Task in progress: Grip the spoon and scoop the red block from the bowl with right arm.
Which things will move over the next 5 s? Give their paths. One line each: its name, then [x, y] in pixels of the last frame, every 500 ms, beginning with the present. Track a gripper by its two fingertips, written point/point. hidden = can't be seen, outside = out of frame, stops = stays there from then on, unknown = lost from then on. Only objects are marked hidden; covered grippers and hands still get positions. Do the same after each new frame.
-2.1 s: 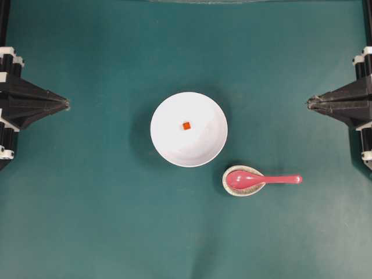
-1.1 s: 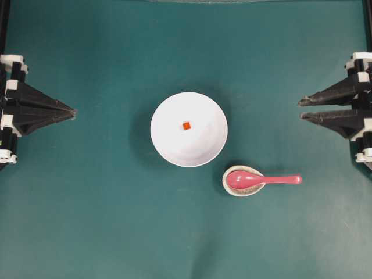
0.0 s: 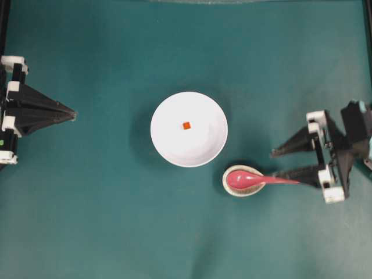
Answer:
robot's right gripper: [279, 182]/[273, 148] [276, 199]/[272, 166] [274, 193]/[273, 161] [273, 193]/[271, 161] [274, 192]/[272, 163] [274, 192]/[272, 164] [273, 192]/[271, 165] [272, 188]/[271, 162] [272, 187]/[271, 163] [271, 190]/[269, 165] [271, 190]/[269, 166]

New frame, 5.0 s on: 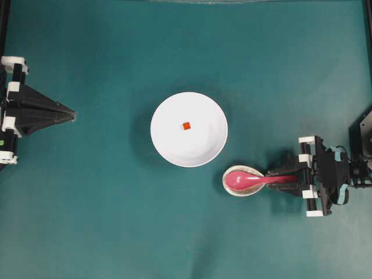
red soup spoon: [261, 180] [261, 180] [261, 180] [261, 180] [261, 180] [261, 181] [257, 171] [237, 139] [219, 131] [210, 133] [214, 124]
robot's right gripper: [271, 190]/[269, 166] [271, 190]/[270, 166] [272, 190]/[270, 165] [273, 190]/[272, 165] [273, 189]/[272, 166] [274, 190]/[273, 169] [275, 183]/[272, 160] [257, 143]/[258, 121] [235, 135]/[235, 113] [219, 137]/[217, 115] [226, 127]/[227, 106]

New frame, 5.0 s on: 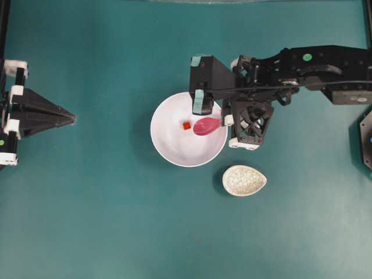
red soup spoon: [214, 124] [210, 125] [203, 123] [197, 125] [192, 125] [186, 124] [184, 123] [180, 119] [180, 110] [195, 104] [210, 102]
small red block: [187, 126] [184, 126] [178, 127] [171, 129] [166, 129] [162, 126] [160, 124] [154, 120] [154, 109] [166, 101] [177, 100]
robot's right gripper: [226, 127]/[227, 106] [220, 129]/[222, 108] [209, 127]/[211, 106] [205, 127]/[207, 107] [197, 129]/[200, 108] [188, 128]/[191, 108] [187, 127]/[190, 107] [187, 124]/[190, 102] [191, 121]/[194, 99] [208, 109]/[211, 86] [231, 112]/[232, 85]

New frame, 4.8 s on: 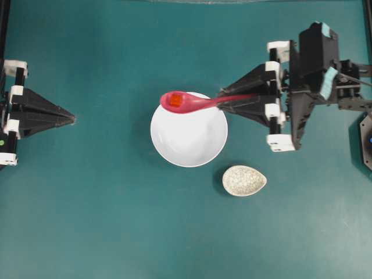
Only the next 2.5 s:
red soup spoon: [208, 102] [214, 102] [219, 102] [215, 105] [211, 108] [209, 108]
small red block: [176, 100] [180, 100] [184, 101] [184, 104] [181, 107] [179, 107]
robot's right gripper: [222, 112]/[224, 86] [233, 111]/[233, 84] [233, 111]/[234, 85] [229, 115]/[230, 88] [222, 117]/[223, 92] unknown

